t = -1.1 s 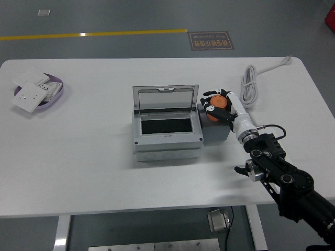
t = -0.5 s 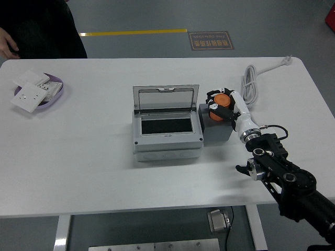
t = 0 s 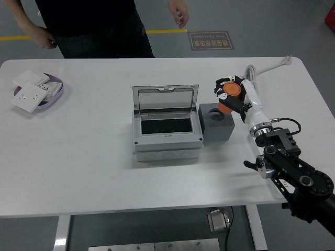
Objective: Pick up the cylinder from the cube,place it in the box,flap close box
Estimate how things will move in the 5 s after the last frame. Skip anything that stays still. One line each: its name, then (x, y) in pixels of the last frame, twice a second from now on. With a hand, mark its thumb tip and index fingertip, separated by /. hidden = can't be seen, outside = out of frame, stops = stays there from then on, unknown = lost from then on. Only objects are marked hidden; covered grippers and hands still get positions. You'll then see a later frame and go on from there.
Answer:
orange cylinder: (229, 98) (189, 106) (165, 116) (168, 120) (171, 124) hidden hidden hidden hidden hidden hidden
grey box with hinged clear lid: (167, 123) (167, 123) (167, 123) (167, 123) (167, 123) (167, 123) (167, 123) (167, 124) (167, 129) (167, 132) (167, 132)
black and white robot hand: (219, 97)/(216, 83) (174, 113)/(170, 95) (150, 127)/(145, 105) (155, 132)/(148, 110) (155, 134)/(147, 115) (158, 120)/(158, 106) (155, 76)/(154, 65) (152, 82)/(152, 74) (158, 111)/(157, 99) (160, 127)/(156, 111) (184, 102)/(179, 87)
human hand on the left: (55, 42)/(54, 47) (116, 68)/(109, 82) (146, 87)/(130, 114) (147, 87)/(131, 114) (147, 86)/(131, 113) (147, 86)/(131, 113) (147, 86)/(132, 114) (147, 86)/(132, 115) (148, 93)/(133, 117) (130, 75)/(119, 97) (101, 41)/(97, 62)
human hand on the right: (178, 24)/(181, 27) (171, 68)/(179, 82) (184, 88)/(199, 109) (183, 90)/(199, 108) (185, 88)/(199, 109) (184, 86)/(199, 107) (185, 85)/(198, 110) (185, 85)/(198, 110) (184, 93)/(199, 111) (175, 84)/(189, 95) (163, 63)/(171, 71)

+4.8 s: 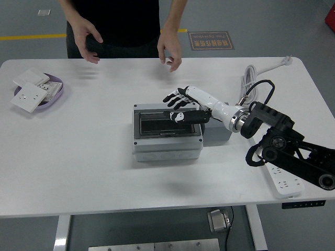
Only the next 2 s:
black and white robot hand: (164, 113)/(163, 101) (213, 84)/(203, 67) (247, 71)/(238, 52) (258, 69)/(252, 49) (253, 69)/(248, 46)

